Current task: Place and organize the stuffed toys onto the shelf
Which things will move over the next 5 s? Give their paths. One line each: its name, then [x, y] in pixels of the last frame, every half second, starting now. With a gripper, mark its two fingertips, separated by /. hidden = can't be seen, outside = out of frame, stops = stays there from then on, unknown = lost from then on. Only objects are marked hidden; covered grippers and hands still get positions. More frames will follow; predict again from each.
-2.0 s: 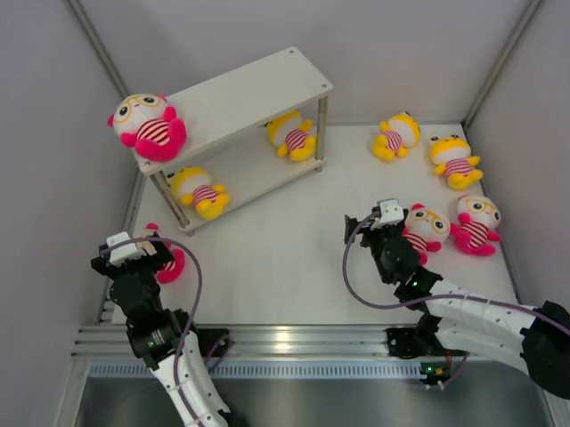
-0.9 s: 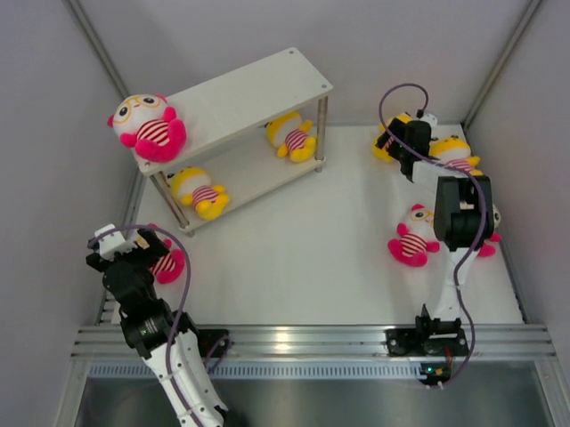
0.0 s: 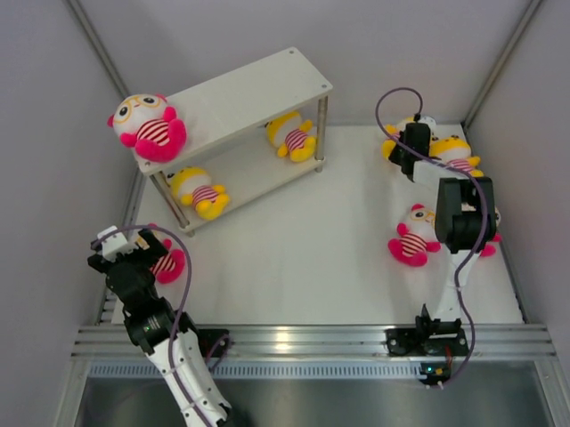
yellow frog plush toy: [403, 138] [351, 158] [286, 188] [255, 191] [243, 183] [232, 176] stops
yellow frog plush toy: [455, 161] [455, 161] [455, 161] [455, 161] [455, 161] [455, 161] [455, 161] [455, 161] [449, 162] [443, 163] [425, 157]
robot's left gripper: [116, 247]/[148, 230] [118, 244]/[150, 228] [118, 239]/[150, 223] [118, 232]/[153, 220] [123, 237]/[156, 225] [126, 236]/[159, 225] [127, 236]/[160, 226] [122, 237]/[157, 227] [113, 240]/[149, 231] stops
robot's right gripper: [393, 154]/[394, 154] [361, 179]/[362, 179] [310, 217]/[311, 216] [269, 199]/[269, 198] [252, 191]/[253, 190] [240, 197]/[251, 182] [283, 177]/[308, 158] [451, 148]/[475, 163] [455, 152]/[477, 167] [452, 160]/[452, 161] [436, 149]/[437, 149]

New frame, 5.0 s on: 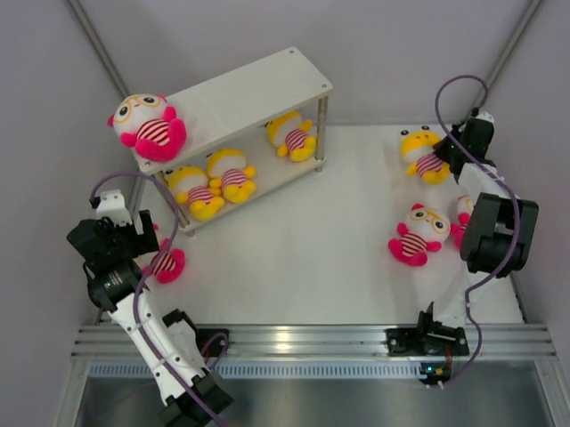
yellow frog plush toy: [425, 156] [375, 165] [318, 173] [281, 171] [267, 165] [267, 162] [265, 156] [260, 158] [262, 158] stops
robot's left gripper: [112, 237]/[149, 230] [114, 235]/[152, 231] [114, 248]/[151, 243] [117, 247]/[154, 243] [118, 247]/[155, 243] [118, 245]/[155, 242] [119, 245]/[156, 242] [118, 245]/[155, 243] [119, 245]/[156, 243] stops
robot's right gripper: [437, 148]/[438, 148] [396, 166]/[396, 166] [329, 168]/[330, 168] [289, 162]/[290, 162] [271, 153]/[272, 153] [271, 148]/[272, 148] [276, 145]/[276, 145] [263, 142]/[277, 146] [257, 152]/[276, 150] [219, 183]/[235, 172] [226, 186]/[227, 185]

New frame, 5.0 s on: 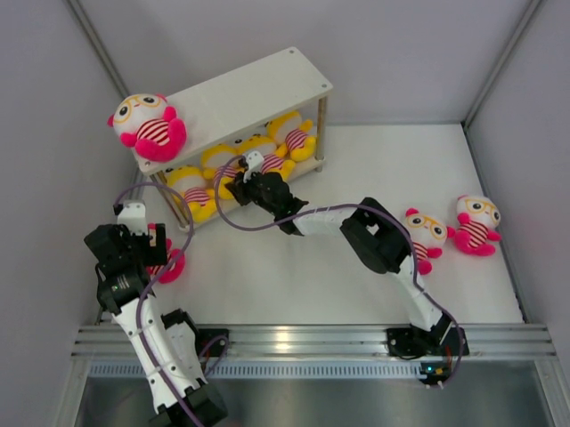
pink panda plush toy: [155, 254] [155, 254] [155, 254] [158, 253] [141, 233] [153, 225] [165, 223] [192, 229] [239, 147] [207, 91] [204, 95]
robot's left gripper: [122, 247]/[159, 246] [124, 249]/[161, 249] [133, 261]/[159, 263] [143, 257]/[164, 260] [146, 250]/[147, 250] [146, 237]/[146, 237] [165, 237]/[165, 237] [147, 238]/[187, 245] [124, 256]/[167, 251] [107, 247]/[150, 241] [105, 244]/[148, 239]
robot's right gripper: [226, 185]/[227, 185] [227, 193]/[232, 188] [229, 195]/[241, 183] [233, 200]/[245, 187] [226, 201]/[238, 183] [189, 263]/[194, 230] [177, 250]/[186, 222] [202, 238]/[203, 236] [254, 162]/[255, 160] [210, 94]/[211, 93] [208, 106]/[209, 106]

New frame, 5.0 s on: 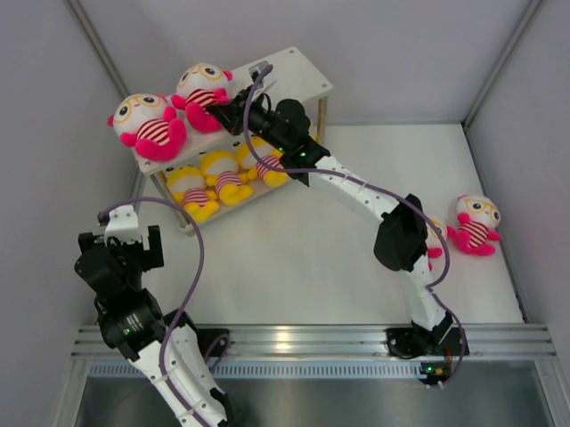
pink panda plush toy: [419, 242] [419, 242] [419, 242] [419, 242] [408, 234] [390, 110] [299, 47] [257, 58] [252, 72] [256, 81] [254, 82]
robot's left gripper: [105, 244]/[148, 239] [104, 244]/[147, 239] [124, 245]/[163, 246] [132, 243]/[170, 247] [125, 241]/[164, 245] [122, 239]/[163, 243] [129, 248]/[167, 251] [132, 250]/[170, 254] stops
robot's right gripper: [208, 107]/[210, 106] [222, 115]/[246, 97] [376, 142]/[413, 148] [415, 227]/[442, 248] [401, 250]/[406, 254] [391, 152]/[393, 152] [291, 60]/[293, 60] [252, 92]/[254, 91] [245, 92]/[263, 84] [247, 71]/[269, 62] [264, 75]/[287, 67]

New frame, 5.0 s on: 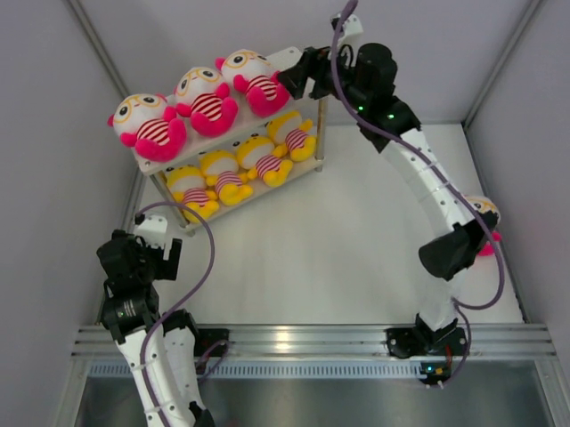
pink panda plush toy: [476, 225] [476, 225] [476, 225] [475, 223] [451, 175] [391, 57] [309, 46] [294, 59] [288, 60] stops
robot's right gripper: [278, 75]/[302, 68] [447, 170]/[471, 189] [495, 227]/[504, 257] [486, 234]/[490, 256] [476, 219]/[476, 219] [417, 60]/[417, 61] [329, 64]/[330, 64] [318, 62]/[324, 70] [319, 64]/[330, 76] [365, 97]/[396, 105] [393, 182]/[425, 189]

